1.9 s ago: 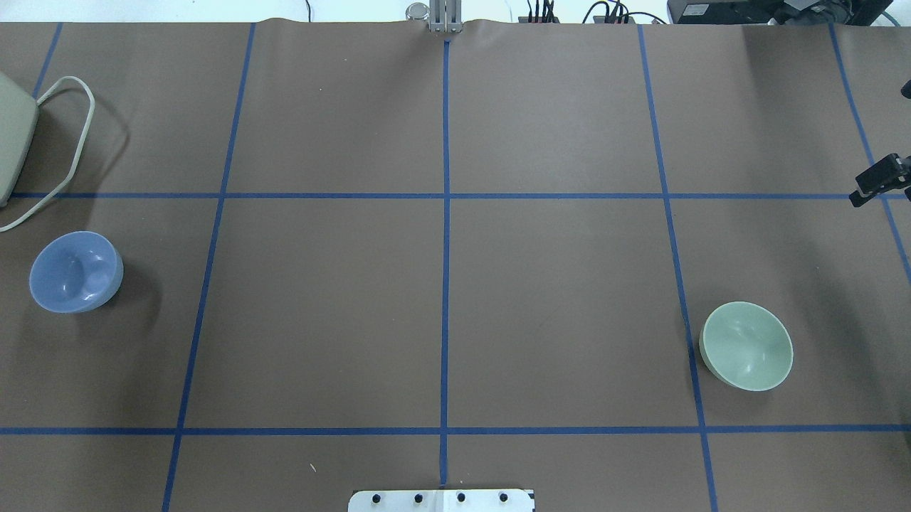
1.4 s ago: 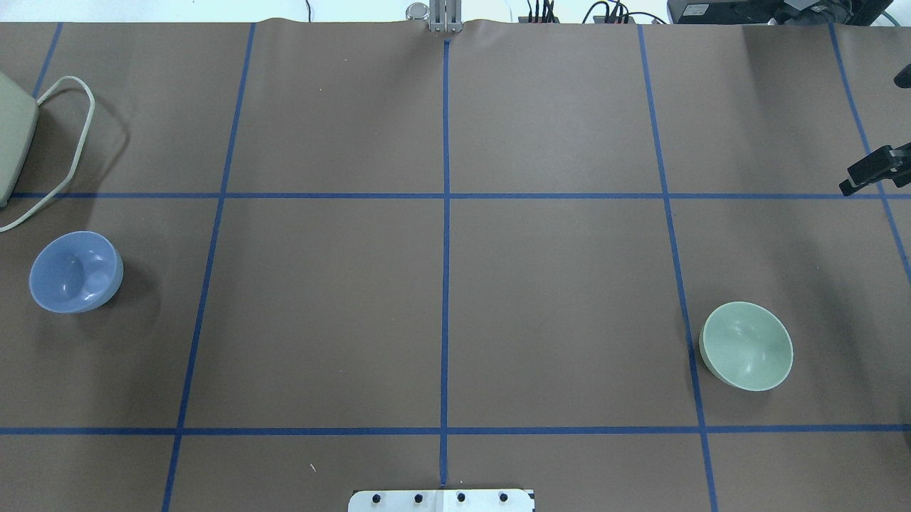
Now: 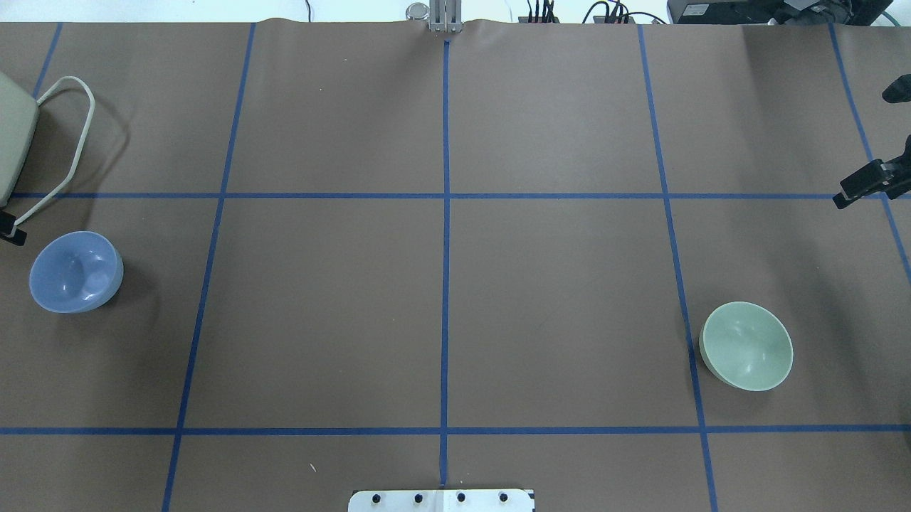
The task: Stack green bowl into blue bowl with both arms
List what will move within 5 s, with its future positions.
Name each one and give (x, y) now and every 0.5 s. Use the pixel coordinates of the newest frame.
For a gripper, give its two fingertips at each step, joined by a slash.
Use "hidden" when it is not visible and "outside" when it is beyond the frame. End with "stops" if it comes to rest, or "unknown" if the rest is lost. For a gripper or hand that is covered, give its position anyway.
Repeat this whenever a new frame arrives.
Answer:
blue bowl: (77, 272) (77, 272) (77, 272) (77, 272) (79, 271) (90, 264) (102, 253) (132, 227) (216, 210) (320, 221) (396, 240)
robot's left gripper: outside/(19, 238) outside/(45, 251) (17, 263)/(56, 261) (28, 264)/(54, 263) (37, 266)/(57, 264) (51, 267)/(56, 266) (58, 262)/(60, 262) (90, 236)/(92, 235) (183, 222)/(185, 221) (286, 242)/(288, 241) (352, 258)/(354, 257)
robot's right gripper: (839, 204)/(887, 195) (836, 206)/(883, 196) (835, 206)/(882, 196) (834, 206)/(882, 196) (834, 206)/(881, 196) (834, 206)/(881, 196) (834, 206)/(881, 196) (833, 205)/(880, 195) (804, 186)/(851, 177) (774, 191)/(816, 184) (791, 222)/(830, 209)

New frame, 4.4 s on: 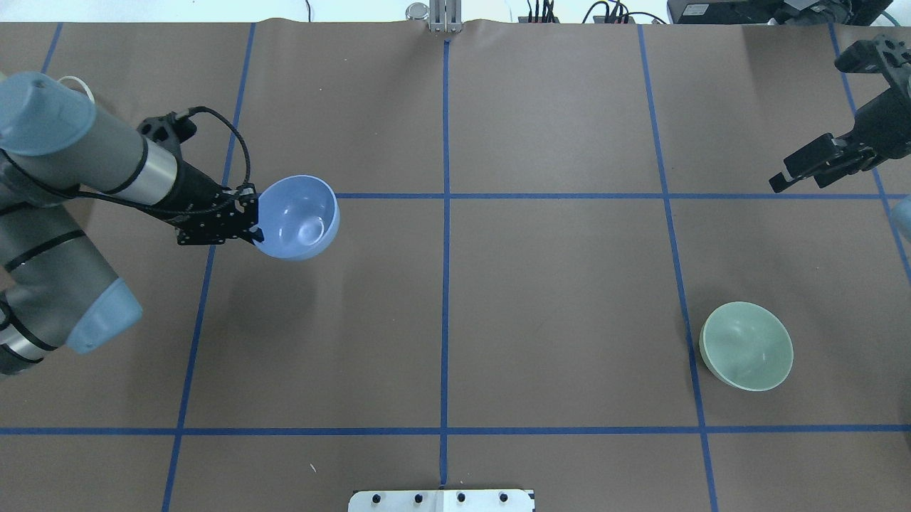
blue bowl: (296, 218) (385, 234) (427, 255) (445, 262) (453, 262) stops
robot's left gripper: (261, 237)/(263, 235) (342, 252)/(344, 251) (383, 272)/(385, 271) (404, 280)/(406, 279) (413, 276)/(415, 275) (415, 275)/(417, 274) (410, 275)/(422, 270) (402, 268)/(430, 256) (401, 261)/(431, 247) stops
robot's right gripper: (774, 188)/(816, 183) (788, 212)/(827, 199) (776, 252)/(812, 239) (766, 281)/(797, 268) (759, 295)/(792, 280) (757, 298)/(792, 282) (755, 304)/(790, 287) (750, 327)/(784, 308) (755, 331)/(779, 317) (758, 331)/(775, 321) (759, 328)/(771, 322)

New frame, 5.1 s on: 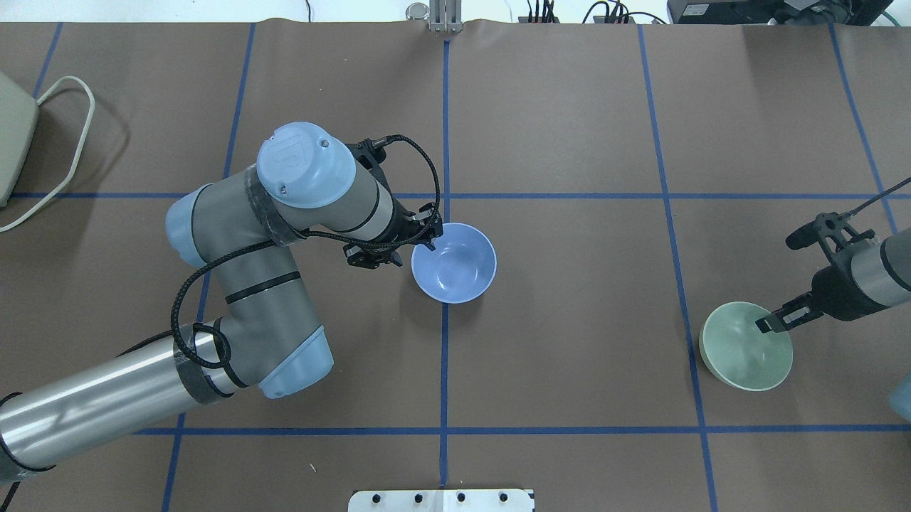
green bowl: (746, 346) (737, 340) (734, 336) (715, 312) (670, 269) (598, 223) (510, 220) (469, 231) (448, 241) (450, 245) (451, 249)
robot's left gripper: (398, 257)/(428, 243) (394, 257)/(424, 243) (392, 254)/(422, 240) (362, 246)/(396, 233) (298, 235)/(336, 224) (245, 232)/(286, 223) (188, 228)/(231, 222) (146, 233)/(190, 232) stops
robot's right gripper: (759, 328)/(770, 322) (761, 325)/(763, 324) (759, 322)/(761, 321) (746, 300)/(748, 299) (699, 262)/(701, 261) (631, 217)/(633, 217) (551, 215)/(554, 215) (506, 226)/(509, 225) (487, 235)/(490, 235) (486, 244)/(489, 243) (488, 245)/(491, 244)

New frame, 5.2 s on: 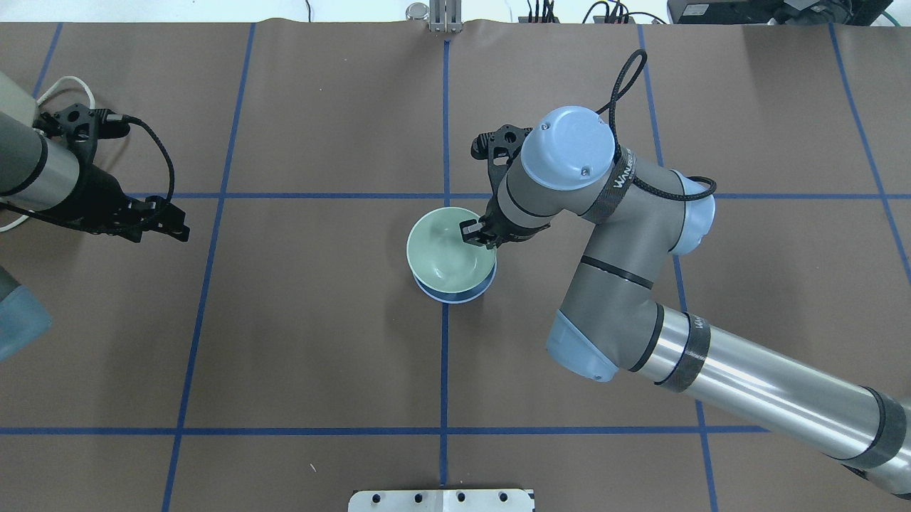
robot's left gripper: (141, 234)/(184, 234) (140, 234)/(184, 233) (141, 234)/(185, 233) (141, 233)/(185, 233) (141, 233)/(185, 233) (142, 233)/(186, 233) (142, 233)/(186, 233) (142, 233)/(186, 232) (141, 233)/(185, 233) (139, 234)/(183, 234) (78, 224)/(129, 229)
robot's right gripper: (489, 244)/(492, 244) (488, 246)/(491, 245) (488, 246)/(491, 246) (487, 245)/(490, 244) (489, 245)/(491, 244) (489, 245)/(492, 244) (478, 247)/(507, 241) (468, 248)/(520, 238) (467, 247)/(519, 236) (466, 230)/(520, 221) (509, 202)/(565, 198)

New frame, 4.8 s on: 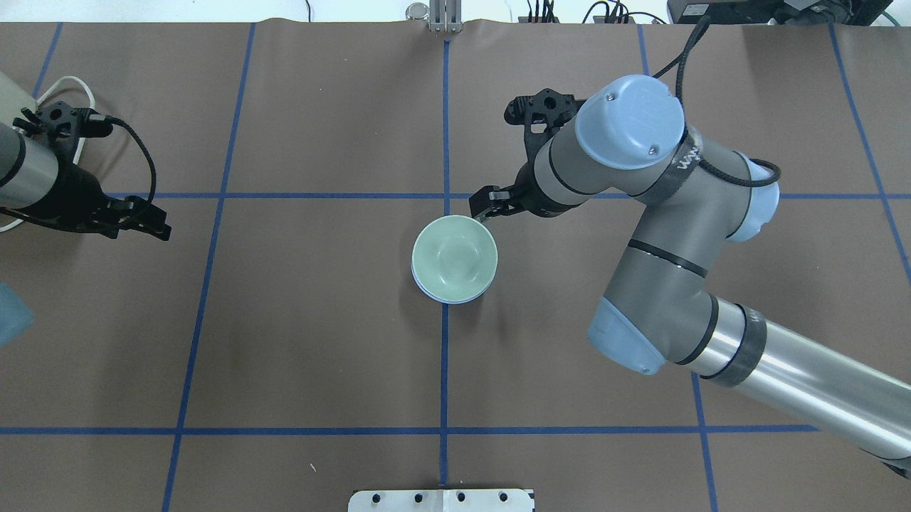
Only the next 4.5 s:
robot's left gripper: (115, 230)/(163, 232) (21, 211)/(75, 218) outside outside outside outside outside stops
robot's right gripper: (485, 216)/(540, 210) (552, 189)/(608, 188) (678, 176)/(733, 173) (785, 190)/(841, 187) (859, 216)/outside outside outside stops

